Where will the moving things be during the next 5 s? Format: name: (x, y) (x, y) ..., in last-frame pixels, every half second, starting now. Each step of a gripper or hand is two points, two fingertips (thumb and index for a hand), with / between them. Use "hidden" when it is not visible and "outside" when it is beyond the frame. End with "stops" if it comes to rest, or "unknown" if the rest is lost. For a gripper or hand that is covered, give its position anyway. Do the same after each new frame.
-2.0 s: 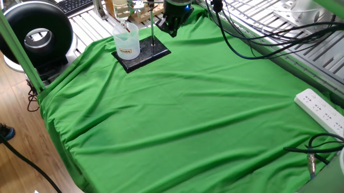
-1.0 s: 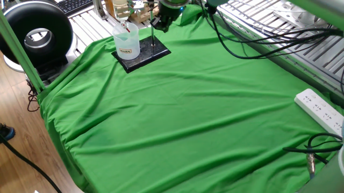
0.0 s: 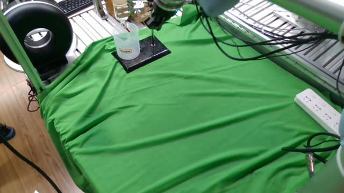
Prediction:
black robot gripper: (150, 29)/(154, 29) (150, 29)/(154, 29) (141, 34)/(144, 38) (140, 33)/(143, 36) (141, 32)/(144, 35) (139, 31)/(142, 36) (135, 30)/(140, 37) (132, 31)/(137, 38) (128, 33)/(133, 39) (126, 36)/(131, 42) (125, 40)/(130, 46)

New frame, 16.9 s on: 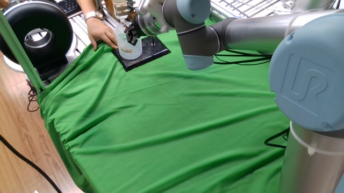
translucent plastic beaker: (128, 41) (128, 41) (132, 40) (133, 38) (135, 37) (134, 37) (133, 38) (132, 38) (134, 38) stops
black robot gripper: (128, 41)/(134, 46) (128, 41)/(134, 46) (137, 42)/(142, 45) (135, 40)/(141, 44) (134, 39)/(140, 43) (133, 37)/(139, 41) (131, 35)/(137, 39) (130, 36)/(136, 40) (129, 37)/(134, 40) (128, 36)/(133, 40) (131, 39)/(136, 43)

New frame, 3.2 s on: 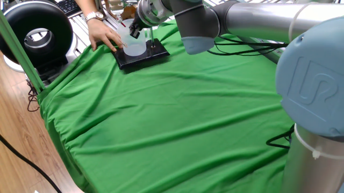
glass separatory funnel: (116, 6) (117, 8) (121, 9) stops
black robot gripper: (131, 35)/(137, 39) (130, 38)/(135, 41) (128, 36)/(133, 40) (128, 36)/(133, 41) (132, 40)/(138, 45) (135, 44)/(141, 48) (131, 45)/(137, 50) (131, 46)/(136, 51) (136, 49)/(141, 54) (148, 53)/(153, 57) (165, 59)/(169, 61)
hand (with wristwatch) on the right: (94, 50)/(115, 51) (94, 50)/(115, 51) (94, 50)/(116, 51) (94, 50)/(116, 51) (94, 50)/(116, 51) (94, 50)/(116, 51) (94, 49)/(115, 48) (92, 42)/(112, 41) outside outside outside

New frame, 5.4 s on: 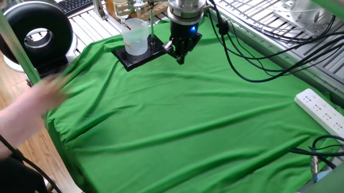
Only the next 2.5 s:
translucent plastic beaker: (135, 37) (135, 37) (131, 36) (127, 35) stops
hand (pink sleeve) on the left: (54, 76)/(70, 77) (111, 45)/(136, 46) (117, 37)/(145, 35) (112, 38)/(137, 37) (108, 45)/(128, 45) (104, 53)/(118, 53)

